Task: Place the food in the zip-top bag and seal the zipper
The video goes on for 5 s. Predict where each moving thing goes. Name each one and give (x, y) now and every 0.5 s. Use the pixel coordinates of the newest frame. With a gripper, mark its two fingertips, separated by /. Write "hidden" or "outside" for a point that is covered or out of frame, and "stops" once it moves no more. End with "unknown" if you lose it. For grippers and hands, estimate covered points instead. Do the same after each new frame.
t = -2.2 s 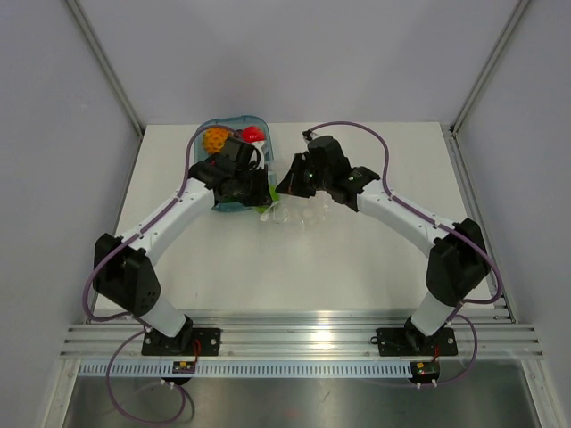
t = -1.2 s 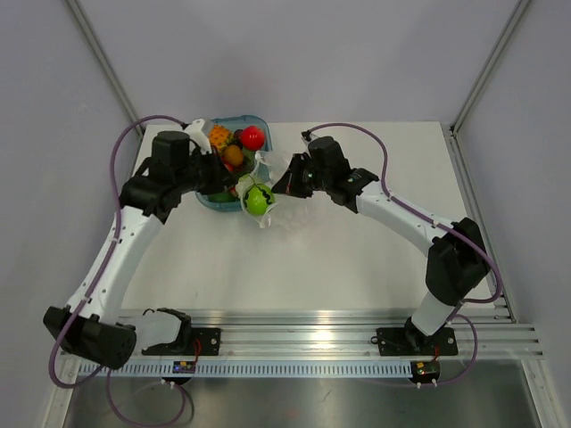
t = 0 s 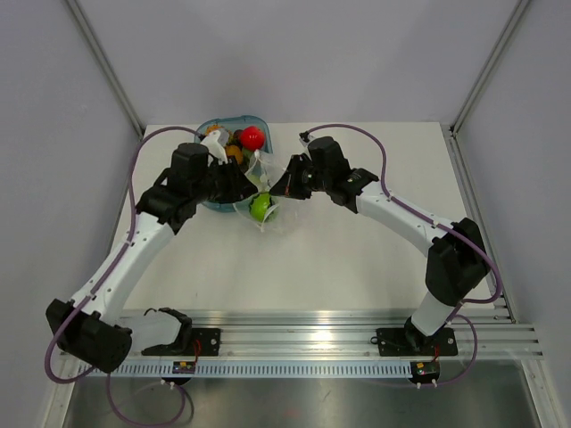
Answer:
clear zip-top bag: (268, 193) (270, 186) (275, 175) (292, 190) (294, 188) (298, 185) (314, 187) (317, 188) (316, 190) stops
small green toy watermelon: (263, 206) (278, 205) (292, 197) (303, 208) (305, 207) (308, 207) (331, 208) stops
pale green toy cabbage: (252, 185) (250, 187) (248, 187) (248, 187) (248, 187) (248, 187) (248, 187) (248, 187) (249, 187) (250, 186) (245, 170)
robot's left gripper: (251, 189)/(256, 188) (229, 208)/(252, 203) (247, 179)/(247, 179) (271, 192)/(271, 192) (275, 194)/(275, 194) (277, 191)/(277, 191) (270, 187)/(290, 187) (232, 183)/(259, 178) (233, 194)/(260, 187) (242, 192)/(260, 187) (233, 175)/(250, 169)
robot's right gripper: (271, 192)/(271, 192) (271, 192)/(271, 192) (291, 171)/(291, 171) (319, 193)/(323, 192) (311, 188)/(324, 188) (320, 185)/(320, 185) (325, 177)/(325, 177) (323, 181)/(323, 181) (321, 183)/(321, 183) stops

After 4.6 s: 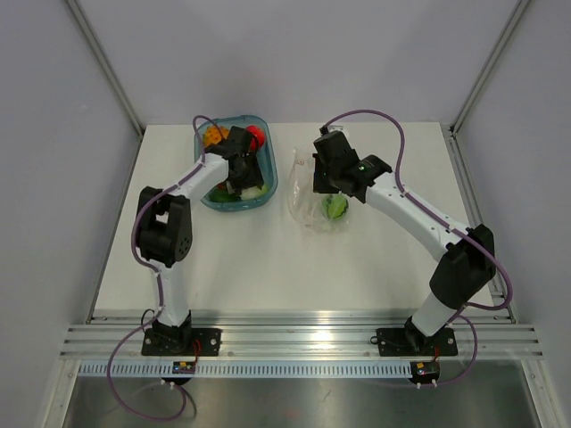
clear zip-top bag: (315, 193) (315, 194) (314, 195) (312, 196) (311, 202) (308, 209) stops
small green toy watermelon: (335, 206) (333, 208) (331, 209) (330, 210) (330, 214) (326, 222) (334, 224) stops
pale green toy cabbage: (251, 186) (249, 170) (271, 179) (291, 190) (296, 199) (302, 212) (302, 219) (307, 220) stops
robot's left gripper: (243, 192)/(259, 187) (232, 169)/(250, 163) (260, 183)/(274, 180) (278, 195)/(291, 191) (285, 202)/(299, 199) (277, 202)/(304, 201) (244, 178)/(268, 177) (220, 160)/(245, 156) (221, 155)/(243, 150) (221, 159)/(241, 155) (224, 161)/(237, 158)
robot's right gripper: (318, 185)/(318, 185) (316, 186)/(316, 186) (312, 186)/(312, 186) (309, 186)/(309, 186) (307, 189)/(307, 189) stops

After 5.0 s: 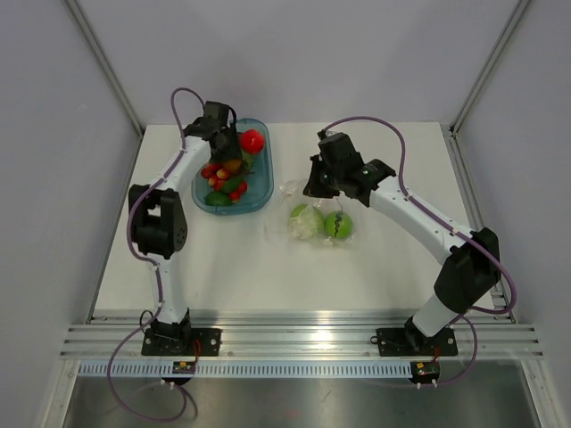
clear zip-top bag: (309, 213) (309, 214) (310, 214) (311, 217) (311, 219) (309, 218) (309, 218) (310, 218) (307, 214) (282, 199) (292, 207)
small green toy watermelon: (338, 225) (339, 225) (339, 225) (334, 229) (329, 232) (330, 230) (330, 232) (334, 230) (329, 232) (272, 225) (289, 235)
pale green toy cabbage: (306, 222) (308, 222) (309, 222) (305, 223) (302, 224) (301, 224) (300, 226) (304, 225) (302, 221) (273, 202) (291, 208)
brown toy kiwi: (232, 163) (246, 162) (282, 211) (285, 213) (286, 215) (277, 223) (277, 226) (281, 225) (284, 221) (292, 210) (305, 215)
robot's left gripper: (223, 160)/(237, 157) (237, 158)/(252, 155) (277, 210)/(289, 209) (291, 207)/(306, 205) (277, 205)/(301, 205) (267, 213)/(283, 214) (255, 216)/(268, 215) (264, 218)/(270, 217) (270, 216)/(270, 216) (280, 178)/(280, 178) (271, 192)/(271, 192)
robot's right gripper: (306, 192)/(306, 192) (305, 193)/(305, 193) (305, 193)/(305, 193) (304, 191)/(304, 191) (301, 194)/(301, 194) (303, 194)/(303, 194) (304, 196)/(304, 196) (305, 194)/(305, 194) (307, 196)/(307, 196) (307, 191)/(307, 191) (323, 198)/(323, 198)

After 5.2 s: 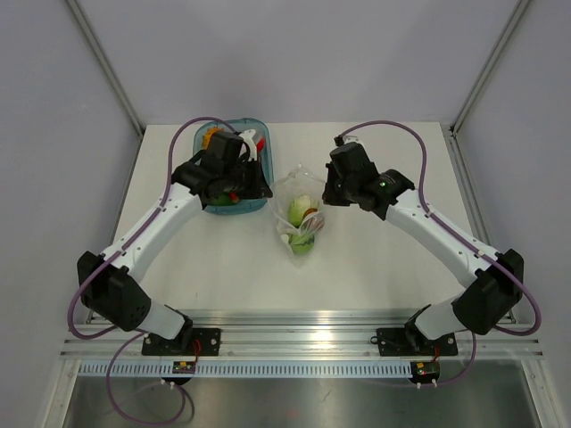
clear zip-top bag: (299, 211) (304, 210) (309, 209) stops
small green toy watermelon: (301, 241) (309, 240) (318, 240) (323, 238) stops
pale green toy cabbage: (302, 211) (308, 211) (313, 211) stops
brown toy kiwi: (311, 218) (318, 217) (324, 217) stops
robot's left gripper: (271, 193)/(271, 193) (279, 194)/(279, 194) (275, 196)/(283, 197) (247, 178)/(267, 177) (221, 175)/(237, 170) (214, 178)/(230, 172) (217, 178)/(230, 173) (221, 173)/(221, 173) (222, 162)/(228, 160) (236, 181)/(250, 170) (237, 173)/(249, 161)
robot's right gripper: (325, 196)/(325, 196) (321, 191)/(328, 192) (325, 192)/(325, 192) (326, 181)/(326, 181) (323, 182)/(323, 182) (321, 182)/(321, 182) (319, 183)/(319, 183) (318, 184)/(318, 184) (317, 185)/(317, 185) stops

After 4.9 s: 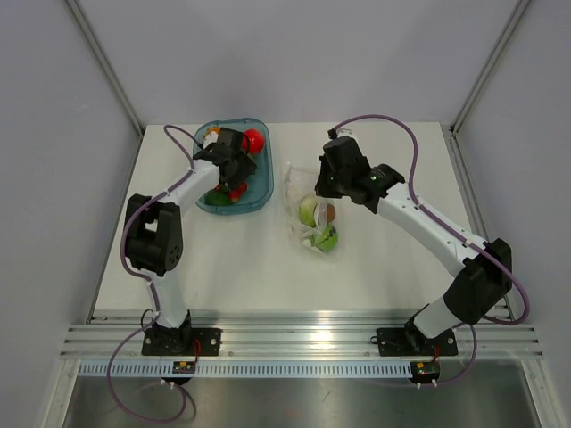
robot's left gripper: (239, 182)/(251, 170) (221, 147)/(239, 134) (229, 154)/(240, 148) (234, 152)/(236, 151) (231, 145)/(231, 145) (222, 125)/(222, 125) (222, 136)/(246, 132) (236, 143)/(258, 146) (233, 144)/(245, 145) (234, 147)/(239, 148) (230, 142)/(230, 142)

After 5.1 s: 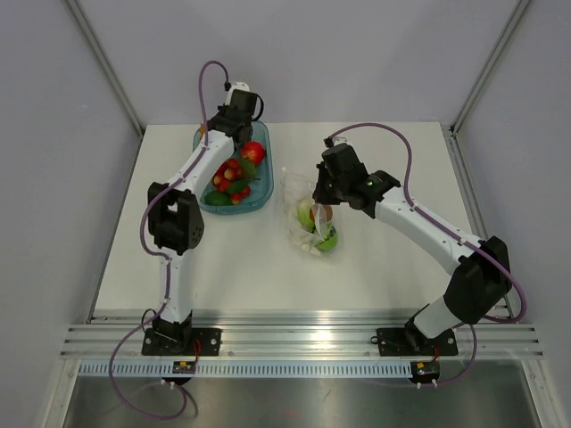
orange toy pineapple: (219, 136) (211, 115) (276, 169) (289, 189) (293, 190) (294, 192) (292, 181) (292, 188) (283, 194) (292, 207) (298, 214)
robot's left gripper: (225, 133)/(225, 133) (216, 116)/(216, 116) (251, 170)/(251, 170) (267, 185)/(267, 185) (272, 182)/(272, 182) (268, 189)/(268, 189) (266, 176)/(266, 176) (269, 189)/(269, 189) (259, 196)/(259, 196) (266, 199)/(266, 199) (280, 205)/(296, 201)

